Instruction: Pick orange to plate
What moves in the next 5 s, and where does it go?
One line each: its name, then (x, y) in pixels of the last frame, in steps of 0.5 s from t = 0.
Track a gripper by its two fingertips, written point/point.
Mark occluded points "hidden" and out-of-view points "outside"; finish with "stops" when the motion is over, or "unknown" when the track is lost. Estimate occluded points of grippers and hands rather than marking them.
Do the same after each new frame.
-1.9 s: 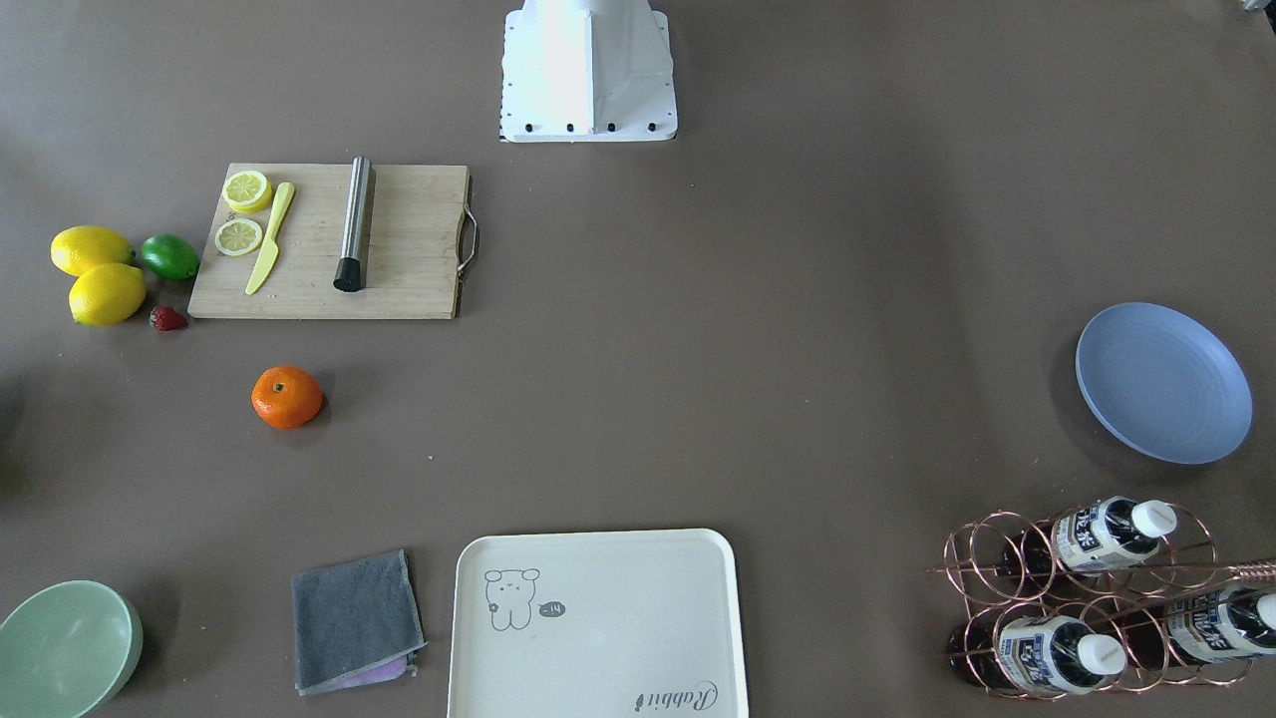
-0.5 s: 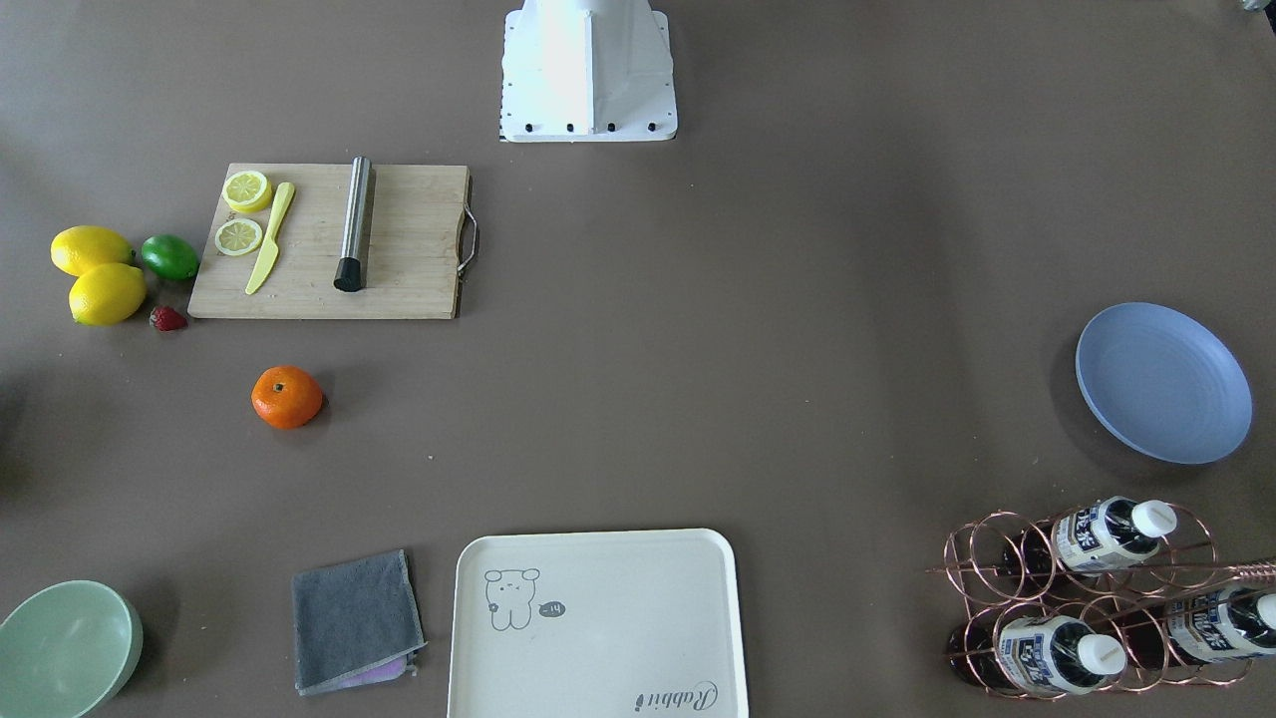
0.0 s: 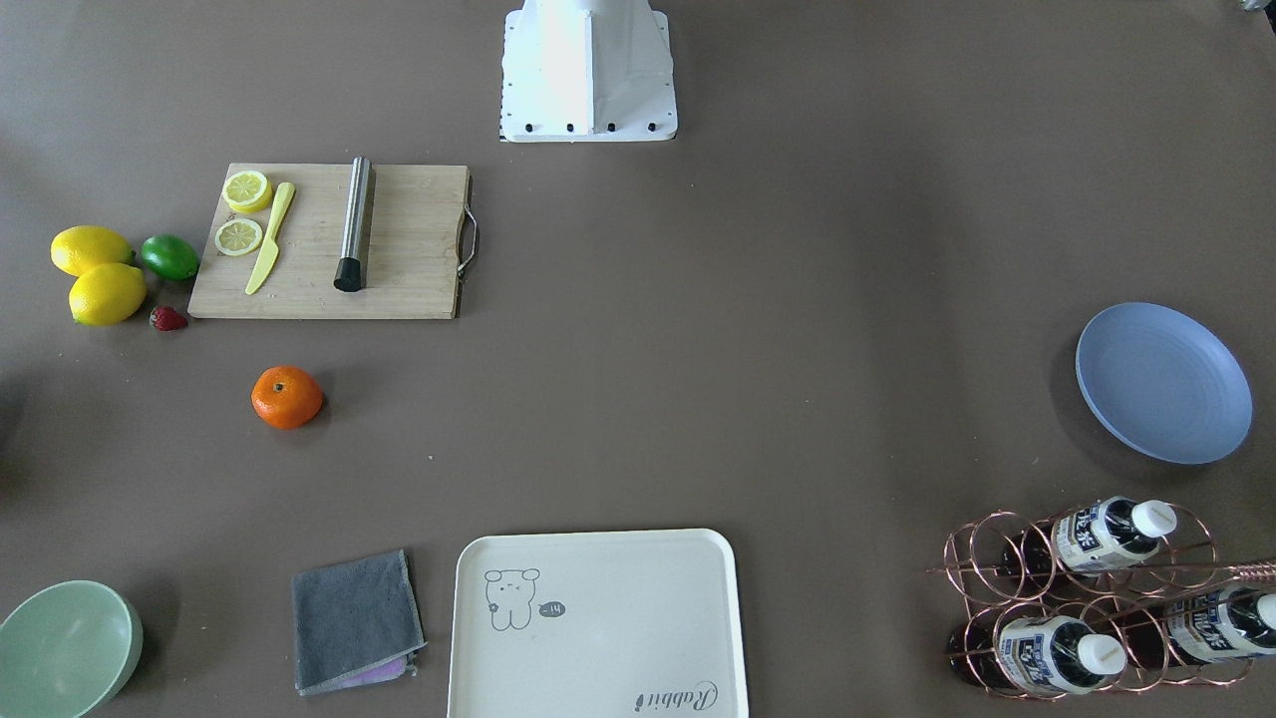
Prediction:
robot's left gripper: outside outside outside outside outside outside outside/(1257, 313) outside/(1222, 343) (1257, 366)/(1197, 356) (1242, 366)/(1190, 357) (1218, 363)/(1203, 361)

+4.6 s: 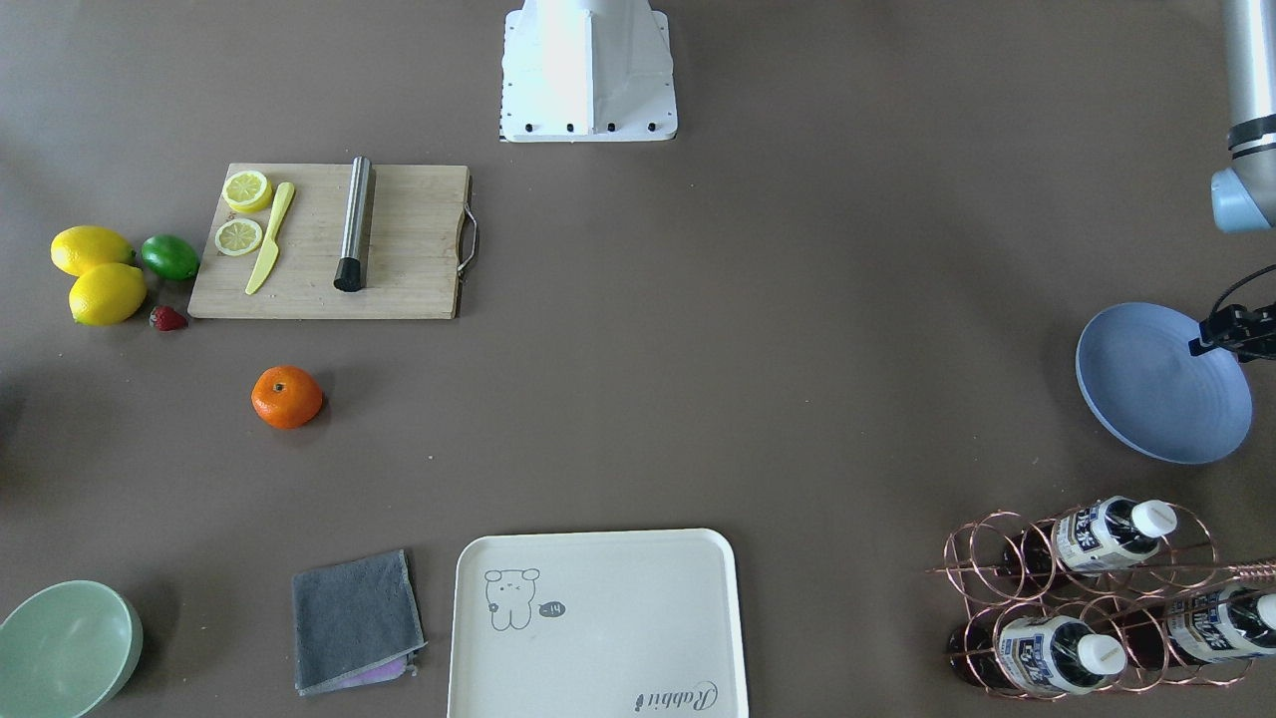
blue plate: (1164, 383) (1143, 369) (1107, 357) (905, 351) (756, 324) (617, 299) (606, 295) (596, 291) stops
orange: (287, 397) (287, 397) (287, 397) (287, 397) (287, 397) (287, 397) (287, 397) (302, 391) (395, 355) (487, 318) (552, 290)
robot's left gripper: (1239, 365)/(1191, 358) (1212, 364)/(1205, 363) (1169, 361)/(1166, 360) (980, 330)/(977, 331) (746, 295)/(744, 295) (685, 270)/(683, 270) (669, 263)/(667, 264) (666, 262)/(664, 262) (673, 257)/(649, 262) (749, 275)/(708, 282) (862, 319)/(819, 325)
robot's right gripper: outside outside outside outside (190, 304)/(109, 324) (323, 345)/(247, 361) (323, 375)/(247, 393) (316, 386)/(241, 403) (319, 387)/(260, 401) (443, 344)/(386, 357) (603, 271)/(550, 280)

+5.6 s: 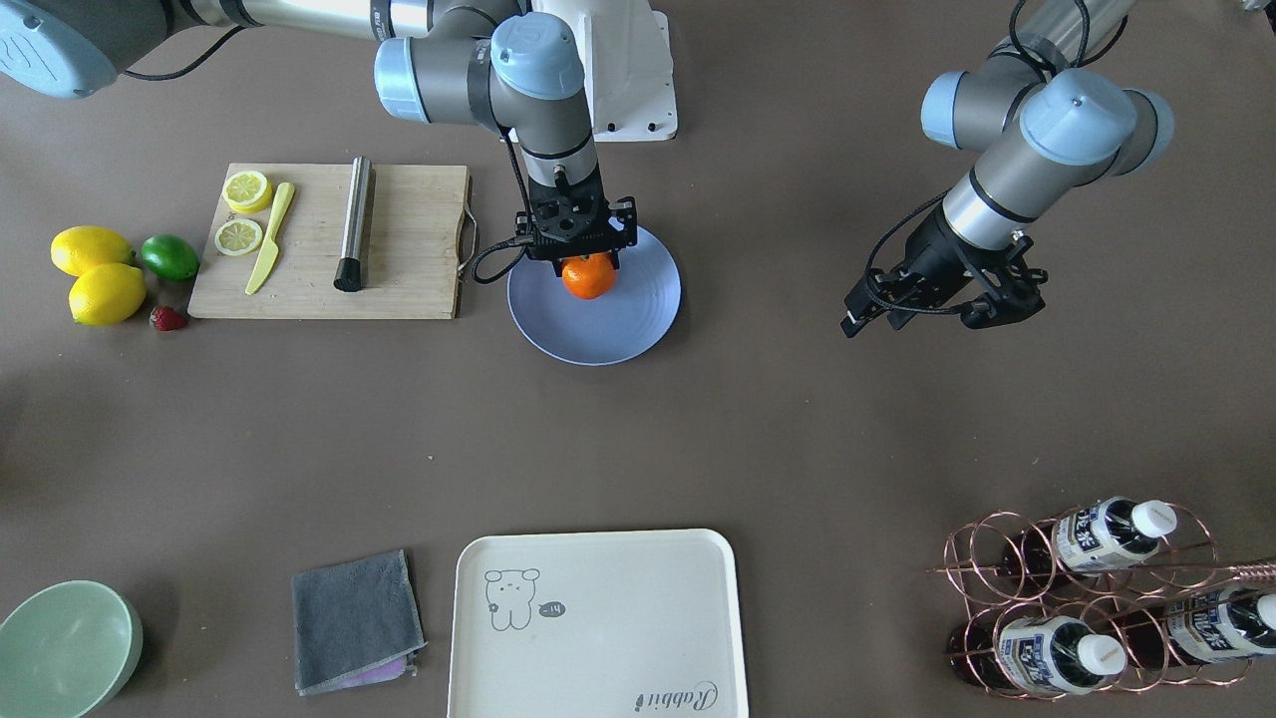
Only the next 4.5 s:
robot's left gripper: (884, 330)/(841, 336) (885, 331)/(841, 338) (902, 329)/(855, 335) (1064, 332)/(1012, 328) outside/(1240, 312) outside outside outside outside outside
robot's right gripper: (613, 268)/(562, 275) (613, 266)/(556, 273) (581, 268)/(512, 277) (334, 308)/(253, 327) outside outside outside outside stops

